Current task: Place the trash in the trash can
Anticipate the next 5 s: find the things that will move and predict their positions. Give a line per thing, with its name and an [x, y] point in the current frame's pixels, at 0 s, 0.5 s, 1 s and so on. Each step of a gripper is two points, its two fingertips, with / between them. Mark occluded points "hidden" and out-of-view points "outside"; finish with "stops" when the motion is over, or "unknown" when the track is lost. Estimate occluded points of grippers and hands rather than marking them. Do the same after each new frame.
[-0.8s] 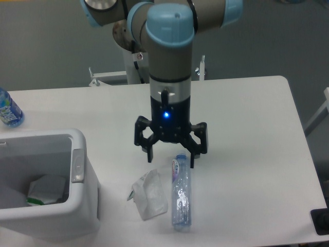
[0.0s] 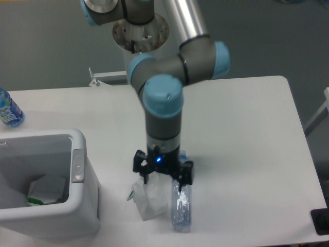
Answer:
crumpled white plastic wrapper: [149, 196] [149, 196] [149, 200] [153, 201] [153, 201] [115, 187] [60, 178] [50, 194] [55, 204] stops
gripper: [181, 189]/[149, 182] [153, 199]/[126, 189] [140, 197]/[139, 197] [142, 193]/[142, 193] [152, 194]/[152, 194] [107, 171]/[107, 171] [61, 155]/[20, 141] [55, 158]/[8, 140] [123, 186]/[79, 177] [191, 211]/[155, 210] [200, 220]/[170, 219]

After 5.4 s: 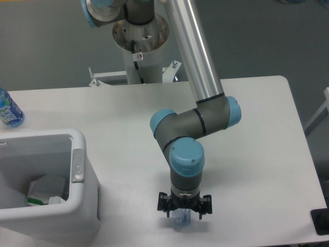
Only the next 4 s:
clear empty plastic bottle: [181, 192] [181, 192] [181, 192] [181, 189] [181, 193] [157, 193] [114, 184] [87, 179] [60, 174]
gripper: [200, 216]/[171, 214] [199, 216]/[172, 214] [193, 215]/[174, 214] [194, 215]/[175, 213] [192, 215]/[170, 213] [194, 229]/[161, 231] [96, 204]/[56, 199] [7, 208]/outside [24, 205]/outside

